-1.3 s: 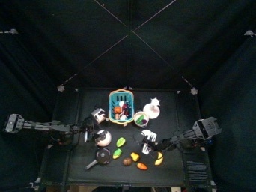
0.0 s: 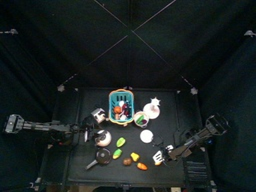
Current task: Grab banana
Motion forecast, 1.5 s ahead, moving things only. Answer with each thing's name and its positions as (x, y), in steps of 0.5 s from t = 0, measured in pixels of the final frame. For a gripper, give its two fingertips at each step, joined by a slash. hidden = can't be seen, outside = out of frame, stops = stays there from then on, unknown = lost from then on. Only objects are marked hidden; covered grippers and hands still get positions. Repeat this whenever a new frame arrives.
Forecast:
robot's right gripper: (155, 157)/(161, 153) (154, 159)/(162, 157) (157, 160)/(165, 158) (155, 158)/(162, 156)

